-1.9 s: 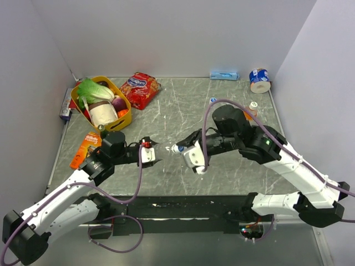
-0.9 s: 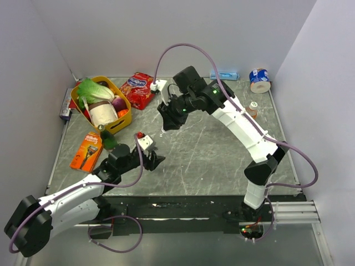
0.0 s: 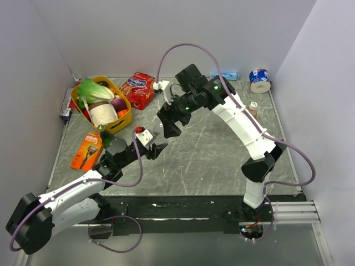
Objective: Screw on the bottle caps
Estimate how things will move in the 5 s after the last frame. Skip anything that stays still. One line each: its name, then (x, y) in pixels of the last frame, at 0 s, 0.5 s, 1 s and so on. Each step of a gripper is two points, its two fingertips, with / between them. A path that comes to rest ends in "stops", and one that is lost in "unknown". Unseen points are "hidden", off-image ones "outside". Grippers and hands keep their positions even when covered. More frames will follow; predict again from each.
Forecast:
clear bottle with blue cap: (159, 138) (163, 143) (165, 147) (165, 147) (166, 138) (166, 134) (165, 141) (163, 151) (163, 151) (163, 151) (162, 139)
robot's left gripper: (160, 134)/(167, 144) (166, 142)/(170, 153) (168, 144)/(169, 157) (168, 145)/(169, 157) (162, 134)/(169, 144) (158, 137)/(166, 145) (161, 144)/(165, 155) (162, 149)/(163, 161) (162, 148)/(163, 161) (162, 149)/(163, 161) (150, 137)/(156, 147)
robot's right gripper: (166, 136)/(173, 122) (197, 148)/(194, 125) (189, 154)/(180, 139) (186, 148)/(181, 140) (171, 130)/(171, 123) (169, 125)/(175, 119) (185, 133)/(183, 117) (188, 155)/(179, 142) (184, 154)/(176, 144) (180, 154)/(176, 149) (167, 128)/(168, 123)

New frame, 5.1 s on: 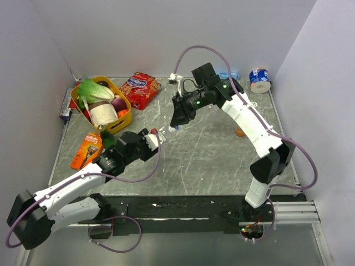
clear bottle with blue cap: (162, 137) (163, 136) (166, 148) (166, 149) (164, 146) (161, 132) (163, 132) (165, 145) (165, 147) (165, 137) (165, 133)
robot's left gripper: (149, 137)/(155, 147) (153, 137)/(159, 147) (160, 147)/(162, 159) (162, 148)/(163, 160) (161, 147)/(163, 159) (152, 135)/(159, 143) (154, 131)/(162, 140) (162, 147)/(163, 159) (163, 151)/(163, 162) (158, 139)/(163, 150) (155, 131)/(162, 140)
robot's right gripper: (170, 126)/(172, 124) (181, 100)/(184, 95) (194, 155)/(185, 139) (187, 152)/(179, 141) (182, 150)/(179, 144) (169, 124)/(172, 120) (174, 105)/(180, 99) (192, 163)/(183, 146) (183, 153)/(178, 144) (171, 132)/(171, 126) (169, 118)/(176, 116)

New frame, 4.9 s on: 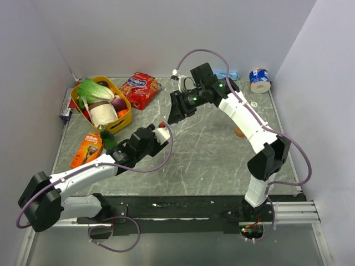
clear bottle with blue cap: (165, 130) (164, 141) (164, 146) (164, 147) (163, 133) (162, 127) (162, 123) (162, 118) (165, 115) (171, 116) (176, 119)
robot's left gripper: (153, 135)/(160, 143) (158, 141)/(160, 152) (161, 147)/(161, 159) (162, 146)/(162, 158) (155, 131)/(160, 142) (151, 128)/(158, 137) (158, 132)/(166, 141) (160, 126)/(168, 133) (162, 128)/(169, 135) (146, 134)/(160, 144) (140, 139)/(154, 149)
robot's right gripper: (168, 123)/(174, 120) (192, 137)/(191, 120) (187, 155)/(181, 139) (181, 151)/(177, 142) (170, 127)/(171, 121) (168, 115)/(173, 113) (164, 113)/(168, 110) (167, 108)/(173, 102) (162, 101)/(165, 98) (168, 104)/(171, 99) (178, 110)/(181, 106)

